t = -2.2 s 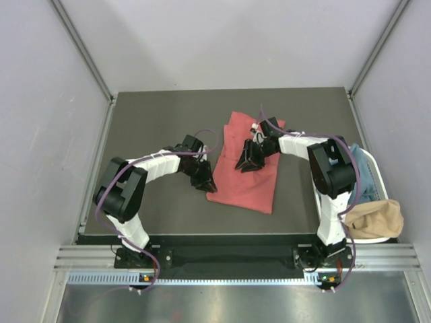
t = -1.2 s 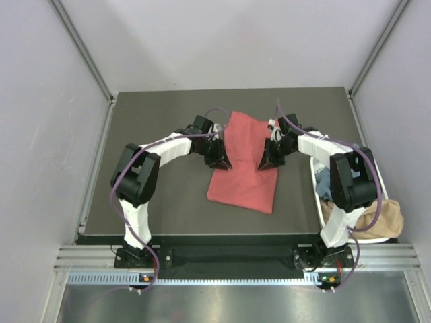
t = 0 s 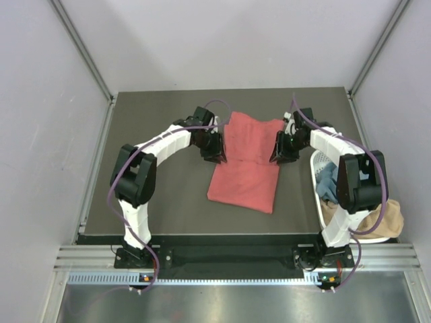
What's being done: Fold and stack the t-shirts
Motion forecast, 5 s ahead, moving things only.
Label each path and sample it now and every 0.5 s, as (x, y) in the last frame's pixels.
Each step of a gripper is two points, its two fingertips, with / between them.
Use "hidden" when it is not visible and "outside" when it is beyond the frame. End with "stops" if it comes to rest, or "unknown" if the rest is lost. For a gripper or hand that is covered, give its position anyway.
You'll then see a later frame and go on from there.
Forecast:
robot's left gripper: (221, 163)/(226, 161) (209, 198)/(213, 196) (205, 194)/(209, 193) (220, 192)/(223, 191) (215, 193)/(219, 192) (215, 193)/(218, 192) (217, 177)/(221, 176) (225, 164)/(230, 163) (203, 165)/(216, 164) (198, 196)/(210, 195) (203, 196)/(215, 194)
robot's right gripper: (271, 161)/(277, 163) (258, 191)/(261, 192) (258, 191)/(262, 192) (240, 201)/(241, 202) (247, 203)/(248, 204) (265, 210)/(266, 211) (267, 183)/(270, 184) (273, 177)/(280, 178) (268, 200)/(280, 200) (262, 215)/(270, 218) (264, 210)/(271, 214)

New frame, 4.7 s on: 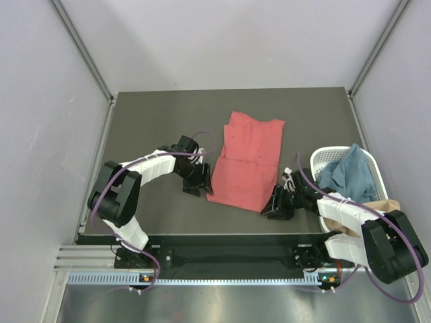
red t-shirt: (247, 164) (247, 164) (247, 164) (247, 164) (245, 170) (246, 175) (247, 176) (248, 175) (250, 169) (250, 161) (250, 158)
robot's left gripper: (201, 195)/(213, 193) (205, 197)/(216, 194) (209, 197)/(218, 195) (214, 197)/(214, 197) (211, 204)/(211, 204) (212, 206)/(212, 206) (222, 179)/(222, 179) (211, 212)/(211, 212) (224, 178)/(224, 178) (231, 149)/(231, 149) (234, 136)/(234, 136)
robot's right gripper: (262, 213)/(268, 216) (266, 208)/(274, 211) (262, 205)/(269, 208) (265, 208)/(265, 208) (267, 213)/(267, 213) (270, 217)/(270, 217) (270, 198)/(270, 198) (274, 224)/(274, 224) (275, 191)/(275, 191) (274, 158)/(274, 158) (274, 147)/(274, 147)

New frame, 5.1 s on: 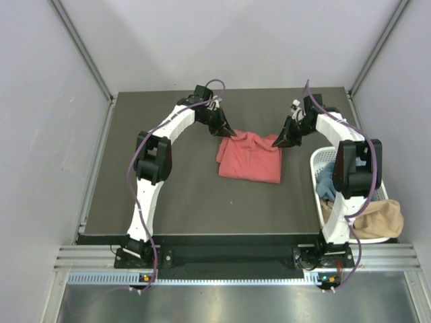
robot's left gripper: (235, 136)/(235, 136) (231, 136)/(235, 132) (212, 140)/(220, 136) (213, 153)/(220, 150) (223, 160)/(223, 160) (213, 166)/(223, 162) (212, 136)/(224, 138) (223, 131)/(233, 137) (226, 136)/(235, 143) (225, 138)/(234, 144) (226, 141)/(226, 141)
robot's right gripper: (274, 147)/(274, 147) (273, 139)/(278, 142) (281, 136)/(290, 141) (269, 149)/(273, 151) (266, 136)/(268, 138) (268, 131)/(271, 133) (275, 130)/(284, 132) (275, 136)/(284, 138) (274, 135)/(284, 138) (271, 136)/(278, 138) (274, 136)/(274, 136)

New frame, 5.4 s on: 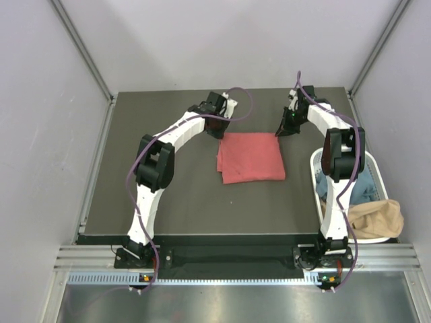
red t-shirt: (251, 157) (251, 157) (251, 157) (251, 157) (251, 157) (251, 157) (247, 156) (224, 149) (188, 131) (159, 118) (144, 113)
robot's left gripper: (221, 138)/(221, 138) (213, 135)/(219, 137) (204, 148)/(221, 149) (214, 160)/(229, 156) (218, 160)/(231, 153) (224, 159)/(234, 151) (228, 158)/(228, 158) (201, 148)/(201, 148) (159, 132)/(159, 132) (133, 119)/(133, 119) (123, 113)/(123, 113)
robot's right gripper: (277, 136)/(277, 136) (277, 135)/(279, 136) (280, 135)/(291, 138) (277, 159)/(288, 162) (277, 162)/(289, 165) (277, 164)/(288, 167) (277, 172)/(288, 174) (270, 184)/(281, 185) (268, 186)/(279, 188) (268, 185)/(280, 187) (265, 180)/(276, 183)

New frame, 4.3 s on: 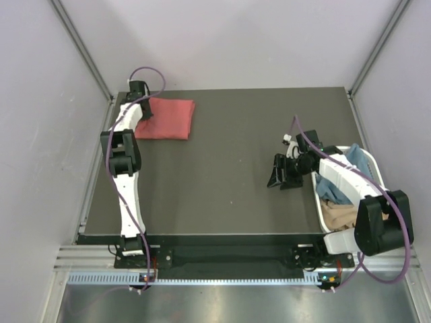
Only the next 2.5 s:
red t-shirt: (164, 119) (149, 115) (141, 112) (137, 111) stops
robot's left gripper: (144, 119)/(144, 119) (123, 114)/(123, 114) (120, 111)/(120, 111) (108, 111)/(119, 108) (107, 100)/(123, 95) (161, 127)/(180, 121)
robot's right gripper: (268, 186)/(280, 188) (266, 183)/(278, 186) (263, 177)/(275, 180) (263, 176)/(274, 179) (265, 177)/(278, 180) (269, 187)/(282, 188)

